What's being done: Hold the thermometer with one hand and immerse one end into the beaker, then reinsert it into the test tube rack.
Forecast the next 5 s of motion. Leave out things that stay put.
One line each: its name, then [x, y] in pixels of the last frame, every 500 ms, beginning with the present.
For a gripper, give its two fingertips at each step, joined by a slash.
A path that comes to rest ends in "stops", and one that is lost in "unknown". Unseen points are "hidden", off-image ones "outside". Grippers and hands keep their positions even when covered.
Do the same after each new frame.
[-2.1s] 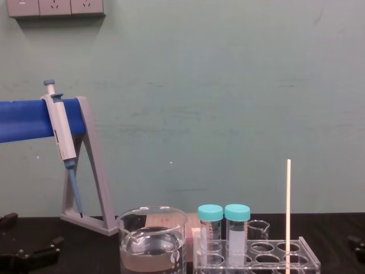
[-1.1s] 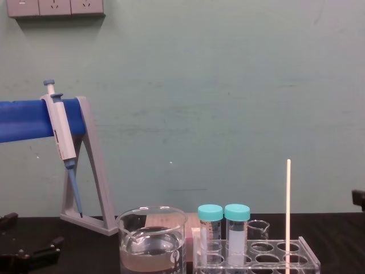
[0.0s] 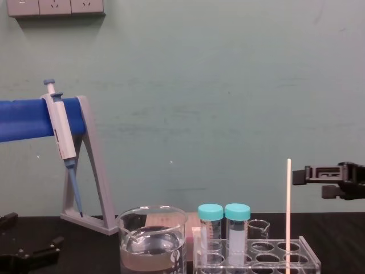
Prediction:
thin wooden thermometer rod: [288, 229] [288, 229] [288, 229] [288, 229] [288, 224] [287, 203] [297, 178] [275, 118] [225, 69] [155, 115] [138, 166]
right gripper: [295, 178]/[325, 192] [279, 184]/[307, 196] [266, 189]/[293, 199] [275, 191]/[290, 196] [281, 186]/[287, 187] [280, 163]/[286, 164] [288, 140]/[294, 140] [268, 78]/[274, 79] [221, 24]/[227, 26] [147, 76]/[153, 77] [127, 132]/[133, 131]

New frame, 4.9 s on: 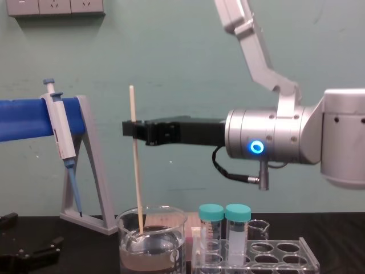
thin wooden thermometer rod: [136, 162] [146, 180] [150, 188] stops
right gripper: [125, 128]/[131, 127] [135, 146]/[141, 144] [139, 153]/[145, 152] stops

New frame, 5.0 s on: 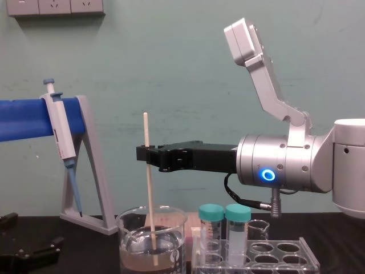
thin wooden thermometer rod: [149, 188] [149, 188] [145, 164] [183, 98] [262, 69] [292, 110] [303, 151] [289, 154] [290, 167] [288, 178] [290, 190]
right gripper: [139, 153]/[145, 152] [139, 153]/[145, 152] [134, 130]/[140, 129] [173, 63]/[179, 63] [255, 34]/[260, 34] [284, 75]/[290, 75] [294, 116]/[300, 115] [281, 119]/[287, 118] [281, 131]/[287, 130] [280, 142]/[286, 141] [281, 156]/[288, 155]

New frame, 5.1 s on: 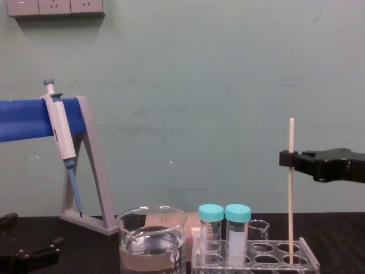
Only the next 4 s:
thin wooden thermometer rod: [290, 193] [287, 205] [290, 216] [291, 215] [294, 212] [293, 222] [299, 228] stops
right gripper: [282, 159]/[288, 158] [278, 171]/[284, 170] [281, 182]/[287, 181] [275, 184]/[286, 179] [272, 182]/[294, 174] [273, 181]/[299, 171] [299, 143]/[327, 135] [334, 120]/[364, 111] [360, 177]/[364, 167]

